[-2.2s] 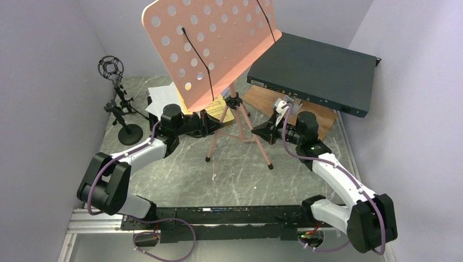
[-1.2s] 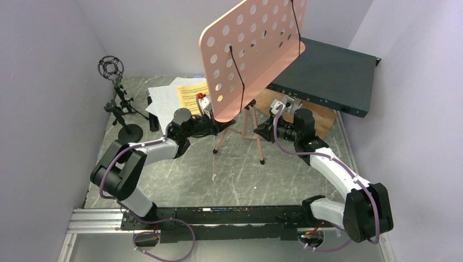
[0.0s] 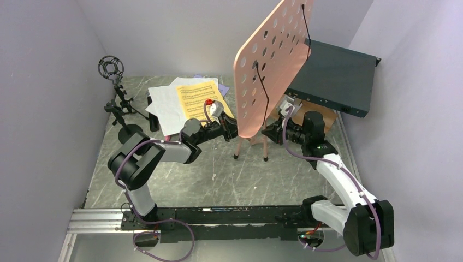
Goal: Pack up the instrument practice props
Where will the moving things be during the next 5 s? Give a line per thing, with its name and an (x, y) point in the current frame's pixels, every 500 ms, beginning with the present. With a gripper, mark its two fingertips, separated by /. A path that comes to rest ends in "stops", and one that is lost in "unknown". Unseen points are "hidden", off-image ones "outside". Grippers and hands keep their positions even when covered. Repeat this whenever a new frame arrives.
pink music stand: (269, 76) (275, 82) (280, 86) (282, 91) (277, 98) (275, 101) (275, 101) (274, 100) (273, 98) (260, 91) (237, 92)
robot's left gripper: (250, 126)/(250, 127) (255, 130)/(255, 130) (259, 131)/(260, 132) (257, 134)/(257, 135) (254, 136)/(257, 141) (244, 126)/(252, 144) (247, 106)/(257, 124) (257, 106)/(262, 120) (262, 110)/(262, 111) (254, 107)/(255, 109) (243, 105)/(244, 106)
robot's right gripper: (261, 131)/(262, 129) (260, 132)/(262, 130) (261, 134)/(263, 132) (260, 136)/(261, 134) (257, 139)/(258, 137) (255, 141)/(256, 139) (255, 141)/(255, 139) (254, 142)/(255, 139) (254, 141)/(255, 138) (257, 143)/(258, 140) (251, 141)/(252, 138)

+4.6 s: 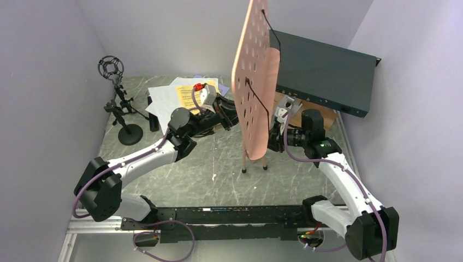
pink music stand: (256, 88) (234, 92) (211, 96) (201, 100) (198, 103) (189, 107) (180, 112) (177, 118) (190, 118) (205, 116) (204, 118)
yellow sheet music: (205, 104) (205, 104) (205, 104) (205, 104) (205, 104) (205, 104) (205, 104) (205, 104) (209, 102) (215, 99) (215, 99)
white paper sheets: (180, 105) (180, 105) (180, 105) (180, 105) (180, 105) (180, 105) (180, 105) (180, 105) (185, 102) (191, 98) (191, 98)
robot's left gripper: (252, 106)/(253, 108) (240, 106)/(241, 108) (223, 114)/(224, 116) (221, 117)/(222, 119) (221, 118)/(222, 120) (219, 120)/(220, 122) (216, 125)/(217, 126) (216, 132)/(217, 133) (213, 132)/(215, 132) (214, 128)/(214, 128) (209, 138)/(213, 138)
robot's right gripper: (258, 142)/(258, 140) (249, 141)/(250, 139) (239, 146)/(240, 139) (238, 157)/(240, 139) (233, 154)/(235, 135) (229, 153)/(230, 139) (236, 154)/(236, 144) (245, 160)/(247, 151) (247, 160)/(250, 152) (251, 153)/(255, 147) (251, 153)/(256, 147)

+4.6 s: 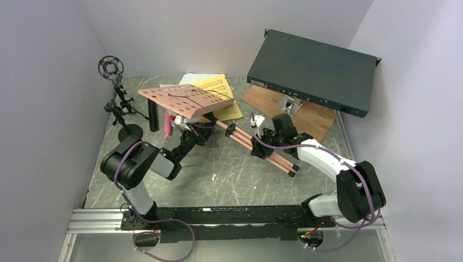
pink music stand: (205, 116) (204, 119) (203, 121) (206, 124) (211, 127) stops
robot's left gripper: (215, 127)/(215, 127) (205, 144)/(211, 143) (184, 145)/(192, 140) (171, 146)/(189, 142) (177, 137)/(197, 141) (180, 120)/(199, 124) (176, 109)/(193, 114) (165, 115)/(183, 122) (161, 120)/(180, 125) (158, 119)/(178, 125) (158, 116)/(179, 124)
robot's right gripper: (251, 153)/(255, 147) (252, 153)/(257, 147) (253, 153)/(257, 148) (252, 155)/(259, 146) (261, 154)/(266, 135) (279, 142)/(290, 122) (296, 122)/(318, 103) (301, 126)/(327, 112) (299, 131)/(324, 114) (303, 121)/(327, 110) (305, 118)/(329, 108)

